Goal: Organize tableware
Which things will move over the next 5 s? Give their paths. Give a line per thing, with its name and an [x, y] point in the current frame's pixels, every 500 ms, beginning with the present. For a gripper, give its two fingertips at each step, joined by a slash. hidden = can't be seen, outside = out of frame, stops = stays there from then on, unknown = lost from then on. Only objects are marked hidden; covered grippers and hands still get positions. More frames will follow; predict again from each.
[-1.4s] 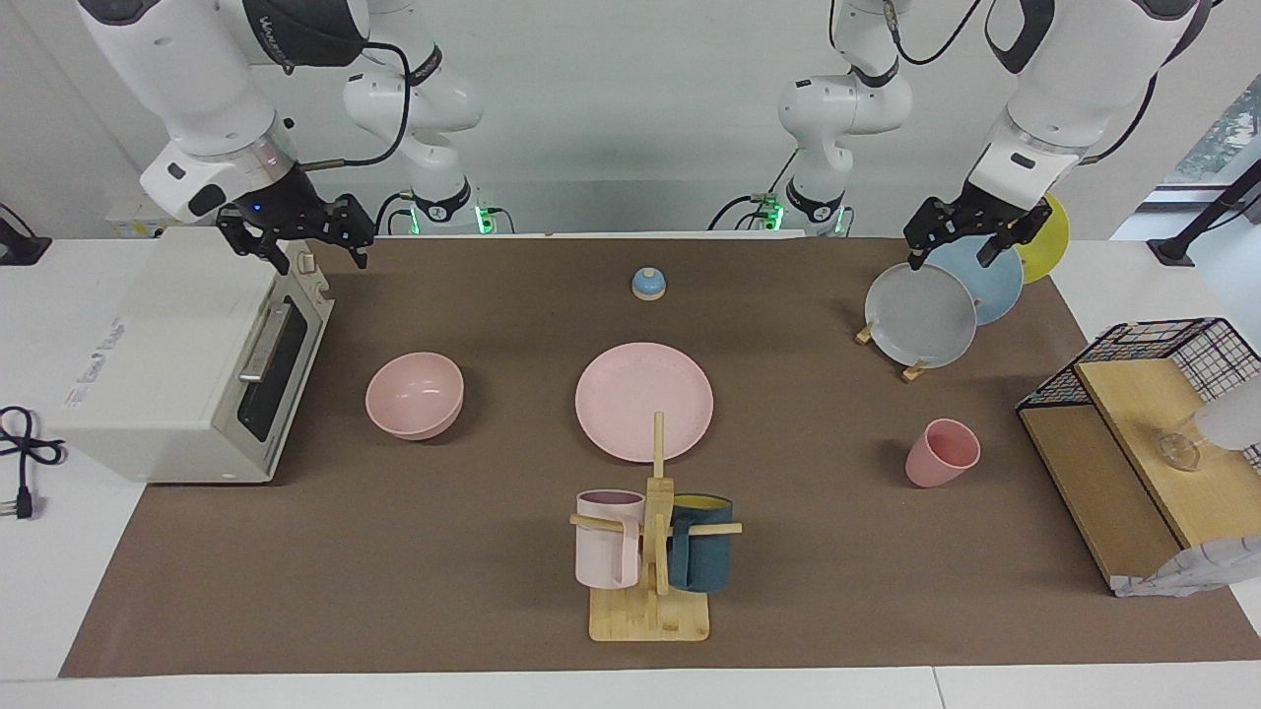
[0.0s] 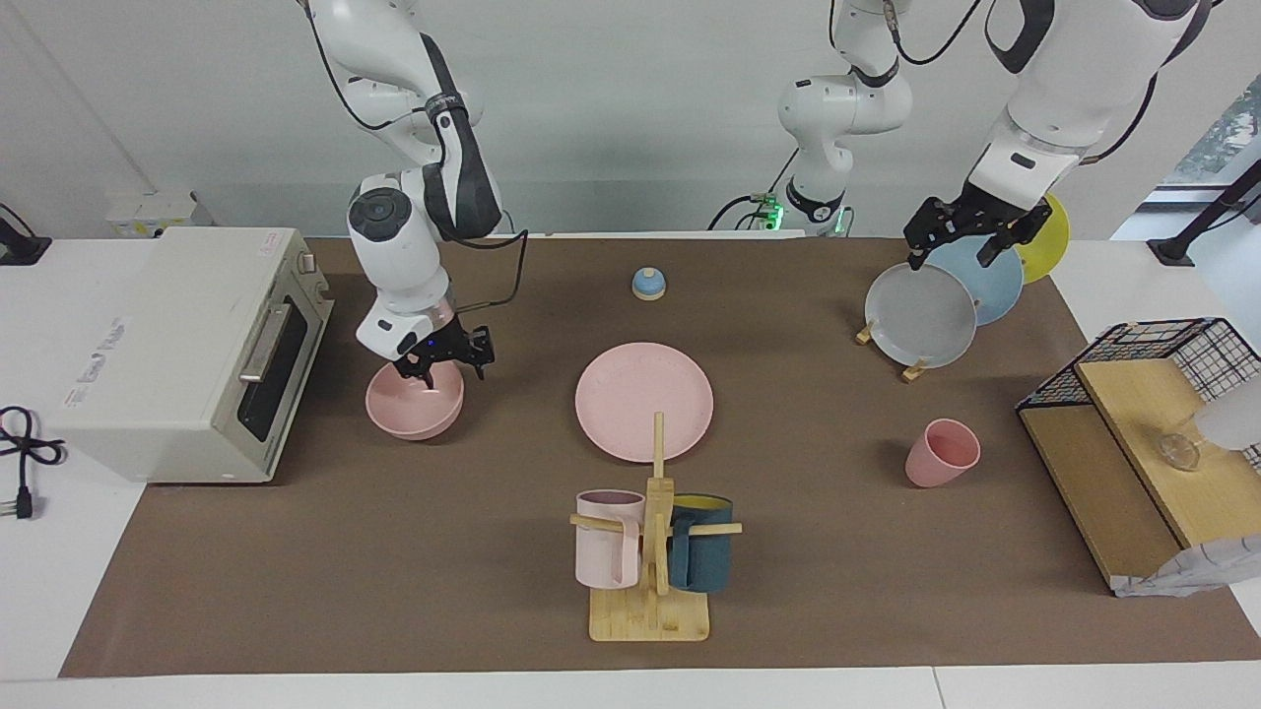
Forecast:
pink bowl: [414, 396] [414, 396] [410, 390] [571, 353] [641, 373] stops
pink cup: [942, 453] [942, 453] [942, 453] [942, 453] [942, 453] [942, 452] [943, 447] [944, 443] [842, 377] [686, 350] [662, 368]
robot's left gripper: [917, 265]/[981, 261] [917, 265]/[981, 261] [917, 265]/[981, 261] [918, 317]/[979, 313] [896, 443]/[950, 436] [897, 454]/[949, 446] [907, 457]/[935, 454] [921, 449]/[924, 449] [809, 361]/[812, 360] [646, 364]/[649, 363] [634, 395]/[636, 393]
robot's right gripper: [432, 385]/[479, 376] [444, 391]/[474, 385] [456, 379]/[459, 378] [627, 336]/[630, 336] [688, 383]/[691, 383] [681, 382]/[686, 382] [594, 359]/[649, 360] [388, 322]/[459, 319] [340, 300]/[410, 296] [315, 308]/[384, 305] [313, 309]/[382, 306]

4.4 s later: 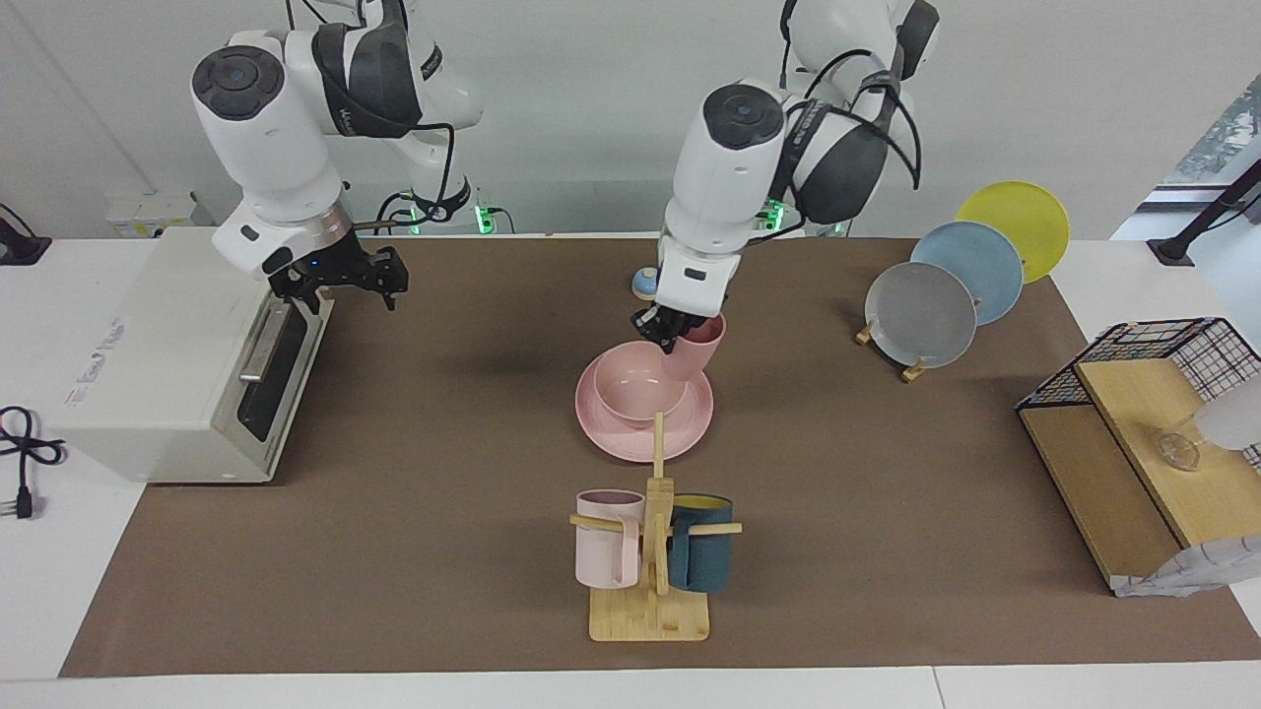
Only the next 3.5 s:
pink cup: [694, 345] [665, 365] [653, 376] [644, 382] stops
robot's left gripper: [667, 351]/[670, 350] [634, 392]/[636, 391] [628, 397]/[630, 396] [621, 405]/[645, 393] [754, 357]/[806, 329] [952, 285]/[1012, 270] [938, 287]/[998, 275] [927, 249]/[990, 239]
robot's right gripper: [319, 308]/[388, 305] [312, 309]/[381, 307] [312, 305]/[381, 302] [301, 298]/[371, 297] [291, 283]/[363, 282] stops

